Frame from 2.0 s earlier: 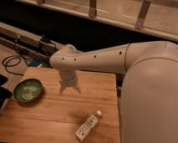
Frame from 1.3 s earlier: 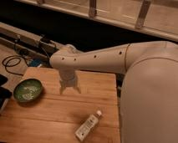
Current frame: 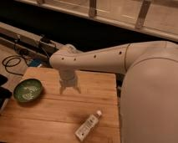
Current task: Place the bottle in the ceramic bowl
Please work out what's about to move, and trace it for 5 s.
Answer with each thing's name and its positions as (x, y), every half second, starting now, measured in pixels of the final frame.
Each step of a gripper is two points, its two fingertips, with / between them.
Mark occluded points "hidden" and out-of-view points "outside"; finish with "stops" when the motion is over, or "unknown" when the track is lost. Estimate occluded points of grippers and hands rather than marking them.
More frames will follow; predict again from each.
robot's right gripper: (62, 94)/(79, 92) (64, 93)/(82, 93) (65, 92)/(83, 93) (65, 92)/(83, 93) (73, 91)/(90, 92) (92, 93)/(108, 96) (96, 94)/(112, 99) (91, 98)/(107, 104) (92, 105)/(107, 112) (87, 112)/(103, 117) (87, 112)/(102, 117)

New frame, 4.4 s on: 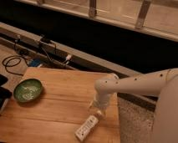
plastic bottle with white label: (88, 126) (88, 126) (88, 126) (88, 126) (89, 127) (90, 120) (84, 105) (78, 90) (77, 86) (76, 84) (69, 78)
robot's right gripper: (88, 111)/(104, 116) (87, 112)/(103, 117) (88, 113)/(103, 118) (90, 115)/(101, 118) (95, 115)/(96, 116) (98, 107)/(99, 108) (101, 92)/(102, 93) (84, 77)/(85, 77) (81, 75)/(82, 76) (82, 74)/(83, 75) (71, 68)/(72, 68)

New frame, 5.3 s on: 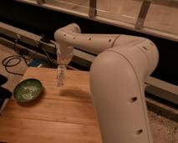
plastic bottle with white label: (61, 73) (51, 73) (41, 72) (38, 75) (39, 82) (35, 75) (31, 81) (27, 85) (27, 85) (27, 85) (29, 85)
robot's right gripper: (62, 64)/(63, 64) (43, 59)/(44, 59) (35, 61)/(37, 61) (39, 66)/(40, 66) (37, 71)/(38, 71) (33, 65)/(34, 65) (28, 69)/(29, 69) (25, 73)/(29, 72) (20, 73)/(34, 72) stops

